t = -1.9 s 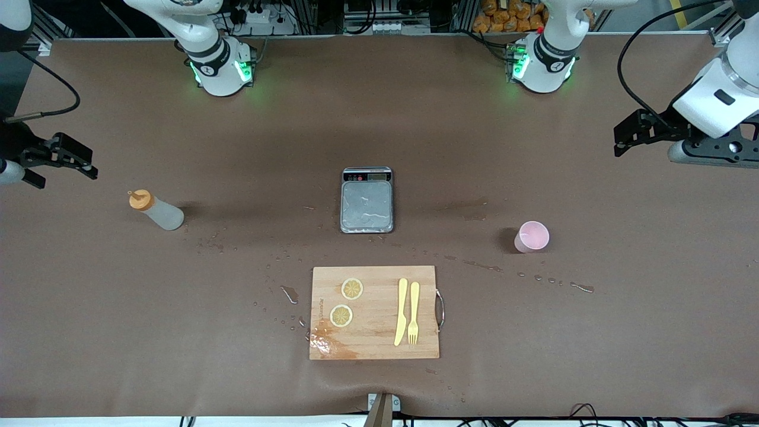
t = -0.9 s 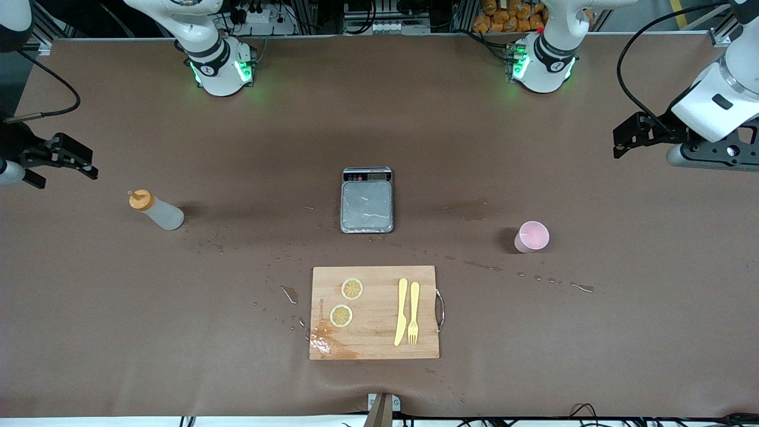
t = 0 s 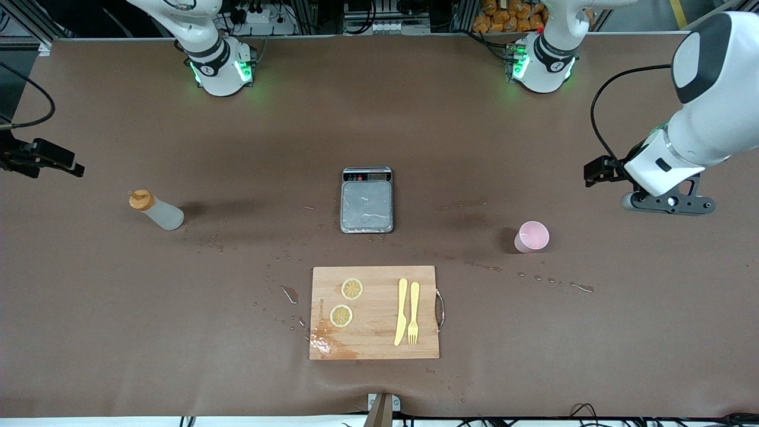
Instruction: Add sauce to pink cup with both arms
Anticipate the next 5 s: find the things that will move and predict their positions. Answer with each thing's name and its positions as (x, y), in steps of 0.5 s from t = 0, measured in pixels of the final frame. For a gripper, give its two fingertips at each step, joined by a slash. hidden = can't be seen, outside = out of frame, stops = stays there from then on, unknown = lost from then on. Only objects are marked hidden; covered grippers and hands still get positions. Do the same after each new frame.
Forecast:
robot's left gripper: (589, 183)/(633, 187) (583, 199)/(625, 203) (569, 220)/(609, 224) (554, 243)/(592, 247) (531, 256)/(566, 261) (532, 244)/(565, 247) (533, 237)/(565, 240) (532, 233)/(564, 236) (537, 234)/(549, 235) (547, 238)/(548, 238) (563, 243)/(564, 243)
robot's right gripper: (40, 174)/(81, 173) (62, 163)/(81, 176) (76, 163)/(80, 192) (89, 165)/(88, 199) (101, 174)/(98, 208) (111, 181)/(107, 213) (134, 187)/(131, 217) (142, 194)/(139, 223) (149, 199)/(147, 228) (155, 199)/(153, 228) (162, 198)/(161, 227)

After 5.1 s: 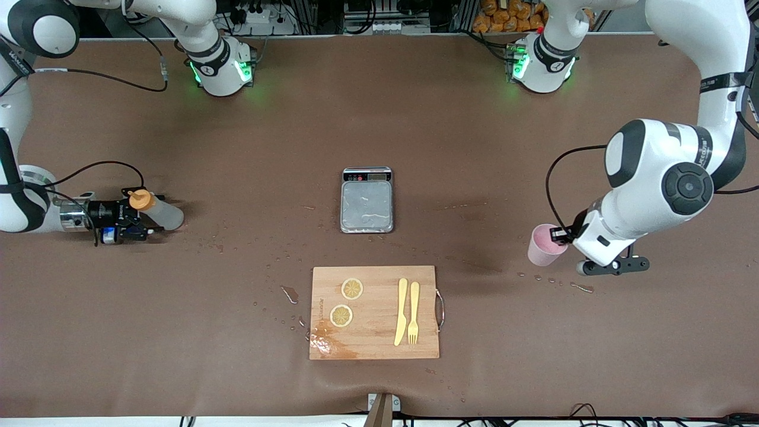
pink cup: (546, 244) (483, 231) (417, 209) (379, 200) (372, 202) (368, 201) (364, 200) stops
sauce bottle with orange cap: (159, 211) (159, 211) (156, 211) (150, 216) (147, 221) (145, 222) (144, 223) (163, 221) (194, 218) (226, 214) (258, 208)
robot's left gripper: (559, 241)/(560, 241) (499, 227)/(501, 226) (421, 195)/(422, 195) (391, 193)/(393, 193) (374, 191)/(375, 191) (371, 191)/(372, 190) (363, 196)/(382, 192) (358, 199)/(390, 192) (406, 219)/(441, 212) (514, 247)/(550, 238) (540, 240)/(578, 235)
robot's right gripper: (163, 198)/(163, 227) (168, 201)/(167, 223) (168, 205)/(167, 219) (162, 211)/(162, 227) (150, 216)/(151, 233) (147, 216)/(149, 233) (149, 214)/(151, 233) (168, 217)/(170, 236) (191, 212)/(193, 231) (232, 206)/(232, 225) (253, 198)/(250, 219)

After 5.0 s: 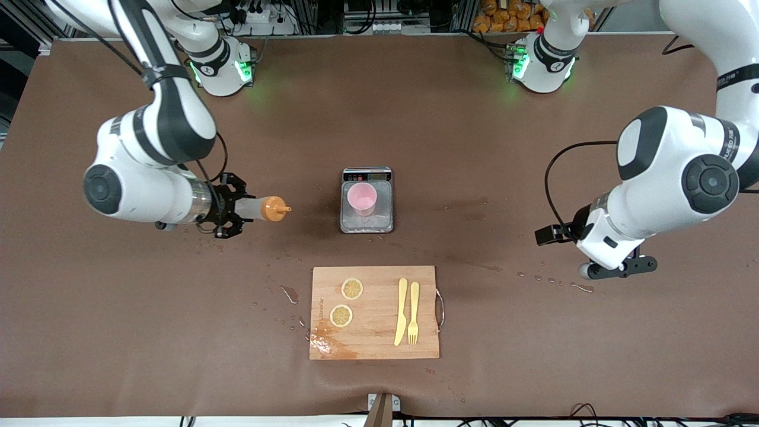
sauce bottle with orange cap: (257, 209) (274, 201) (291, 193) (306, 190) (316, 193) (320, 191) (322, 191) (322, 190) (316, 191) (304, 197) (295, 201)
robot's left gripper: (540, 241)/(578, 236) (576, 225)/(618, 219) (600, 191)/(647, 188) (606, 156)/(658, 158) (619, 144)/(671, 148) (624, 142)/(676, 144) (623, 145)/(674, 148) (623, 147)/(674, 150) stops
robot's right gripper: (251, 199)/(249, 219) (272, 190)/(269, 210) (284, 182)/(280, 201) (286, 179)/(283, 197) (292, 182)/(289, 200) (293, 178)/(290, 195) (294, 178)/(292, 193) (294, 179)/(291, 193) (290, 181)/(288, 196) (281, 188)/(278, 203) (279, 194)/(276, 210)

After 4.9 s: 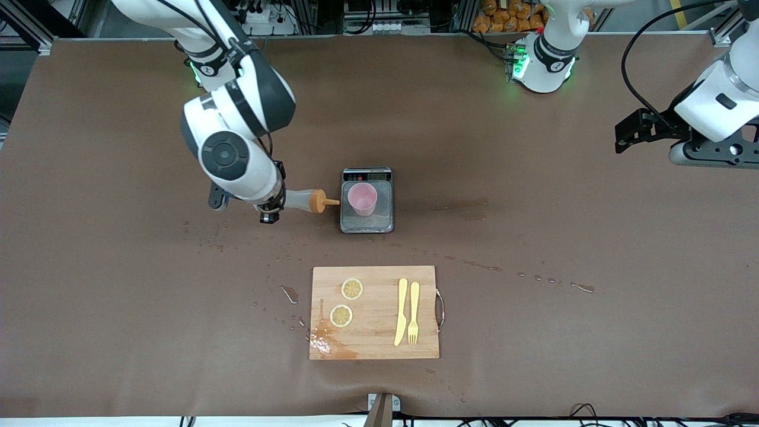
sauce bottle with orange cap: (301, 200) (273, 202) (244, 203) (217, 203) (196, 200) (180, 198) (177, 200) (173, 201) (169, 202) stops
robot's right gripper: (281, 192)/(278, 208) (260, 196)/(258, 212) (242, 200)/(241, 216) (221, 199)/(221, 215) (195, 193)/(195, 208) (187, 196)/(186, 210) (169, 196)/(167, 209) (178, 196)/(176, 209) (177, 193)/(173, 217) (154, 197)/(151, 224) (111, 196)/(117, 222)

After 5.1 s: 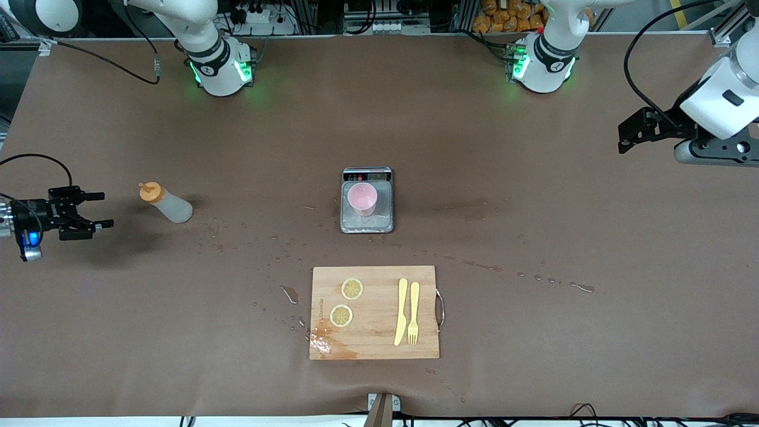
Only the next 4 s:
robot's right gripper: (104, 196)/(113, 222) (93, 196)/(113, 218) (92, 192)/(119, 210) (95, 181)/(131, 194) (69, 157)/(110, 163) (63, 166)/(106, 171) (58, 174)/(104, 175) stops

